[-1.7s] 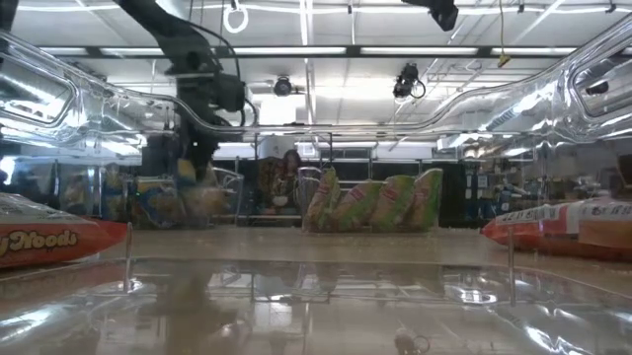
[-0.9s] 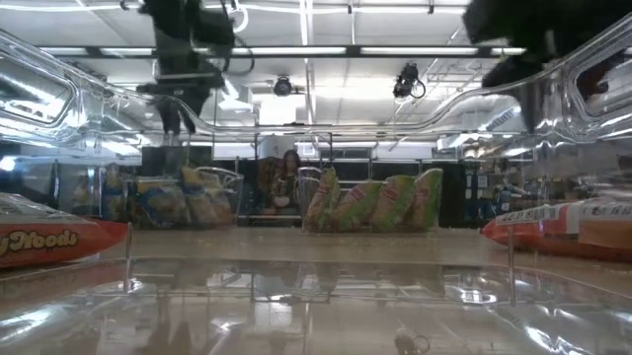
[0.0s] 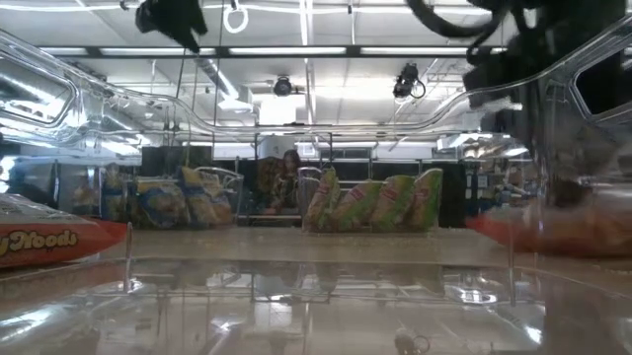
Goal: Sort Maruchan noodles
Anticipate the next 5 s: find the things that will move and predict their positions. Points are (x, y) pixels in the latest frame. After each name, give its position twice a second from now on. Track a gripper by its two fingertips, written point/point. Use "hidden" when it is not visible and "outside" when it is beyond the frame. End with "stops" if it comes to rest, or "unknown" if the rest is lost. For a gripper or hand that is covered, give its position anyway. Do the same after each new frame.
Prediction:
clear plastic bin: (321, 202) (321, 202) (321, 202) (321, 202) (321, 202) (321, 202) (321, 202) (325, 200) (343, 191) (354, 182) (350, 182)
red-orange noodle packet: (565, 229) hidden hidden hidden hidden hidden hidden hidden (162, 41) (158, 49) (126, 69)
robot's left gripper: (198, 54)/(206, 39) (234, 3)/outside outside outside outside outside outside outside outside outside (103, 27)/(135, 23)
robot's right gripper: (566, 211)/(564, 210) outside outside outside outside outside outside outside outside outside outside

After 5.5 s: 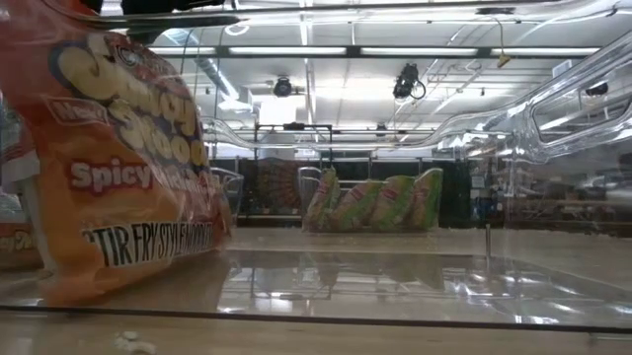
red-orange noodle packet: hidden hidden hidden hidden hidden hidden hidden hidden hidden (341, 4) (325, 19)
robot's left gripper: (86, 59)/(145, 53) outside outside outside outside outside outside outside outside outside (294, 18)/(323, 5)

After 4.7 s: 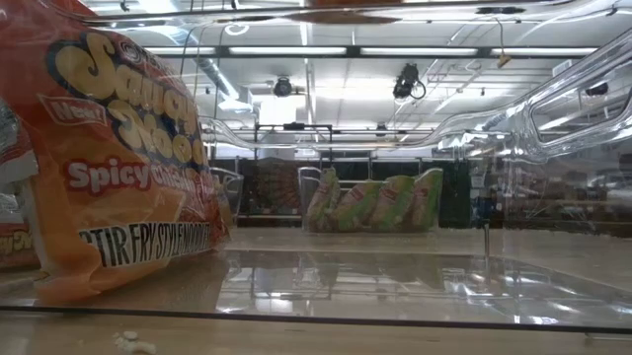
clear plastic bin: (342, 182) (342, 182) (340, 182) (322, 182) (276, 179) stops
red-orange noodle packet: (109, 152) (109, 152) (109, 152) (101, 153) (63, 158) stops
red-orange noodle packet: (341, 4) (314, 30) (245, 51) (210, 98) (173, 129) (171, 141) (170, 153) (183, 154) (227, 158) (367, 234) (367, 233)
robot's left gripper: outside (283, 22)/(318, 9) (237, 57)/(283, 51) (183, 106)/(232, 109) (155, 137)/(211, 147) (138, 92)/(213, 103) (144, 62)/(208, 70) outside outside (427, 24)/outside (446, 146)/(470, 128)

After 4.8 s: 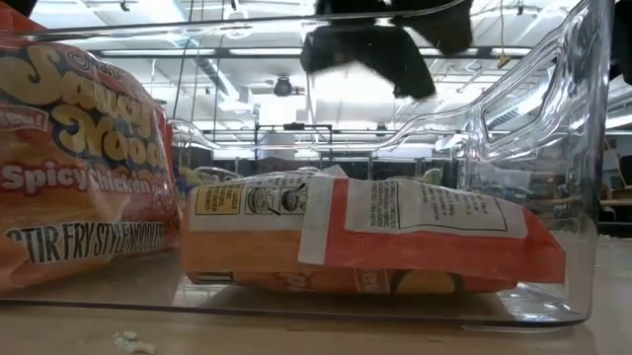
clear plastic bin: (276, 179) (276, 179) (276, 179) (272, 179) (269, 179) (269, 179) (292, 179) (292, 179) (301, 177) (310, 175) (315, 174)
red-orange noodle packet: (67, 158) (67, 158) (67, 158) (67, 158) (67, 158) (67, 158) (84, 158) (84, 158) (104, 156) (123, 155) (135, 154)
red-orange noodle packet: (367, 234) (367, 233) (330, 229) (341, 137) (407, 59) (484, 30) (474, 49) (474, 99) (475, 127) (476, 156) (476, 173)
robot's left gripper: (424, 99)/(455, 66) (424, 207)/(437, 203) (397, 246)/(403, 251) (394, 166)/(395, 166) outside (549, 18)/(549, 18) (524, 36)/(524, 36) (481, 42)/(481, 42) (463, 86)/(463, 85) (463, 95)/(468, 94) (457, 67)/(473, 60)
robot's right gripper: outside outside outside outside outside outside outside outside outside outside/(624, 71) outside

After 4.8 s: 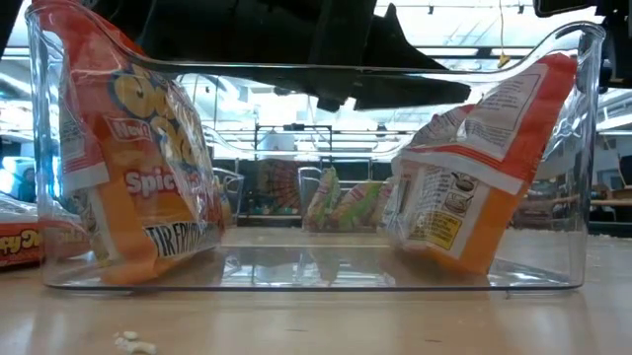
red-orange noodle packet: (24, 232) (24, 232) (24, 232) (24, 232) (21, 231) (18, 231) (18, 231) (18, 231) (14, 230) (4, 230) (6, 183)
robot's left gripper: (458, 94)/(471, 93) (401, 11)/outside (56, 25)/outside (36, 188)/outside outside outside outside outside outside outside outside
robot's right gripper: outside/(629, 74) outside/(626, 82) (571, 81)/(552, 98) (590, 81)/(561, 105) (630, 81)/(588, 110) outside/(609, 84) outside outside outside/(602, 20) outside/(607, 19) outside/(610, 13)

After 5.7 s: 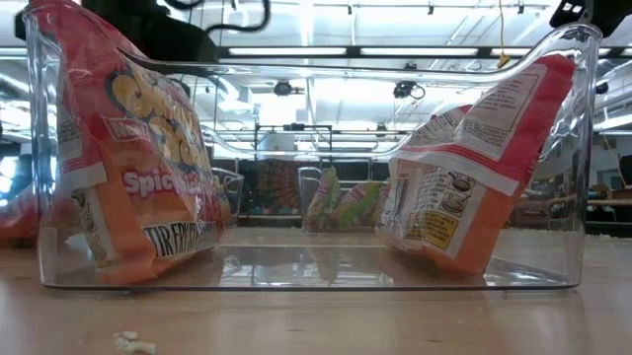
red-orange noodle packet: (28, 217) (32, 222) (36, 226) hidden hidden hidden (293, 3) (311, 2) (332, 5) (374, 26) (413, 51)
robot's left gripper: (128, 153)/(128, 153) (67, 134)/(61, 131) (93, 155)/(42, 147) (121, 215)/(56, 221) (94, 214)/(92, 214) (143, 66)/(142, 65) outside outside outside outside (397, 45)/(398, 44)
robot's right gripper: outside/(604, 22) outside/(605, 21) outside/(590, 25) outside/(592, 25) outside/(592, 25) outside/(602, 18) outside outside outside outside outside

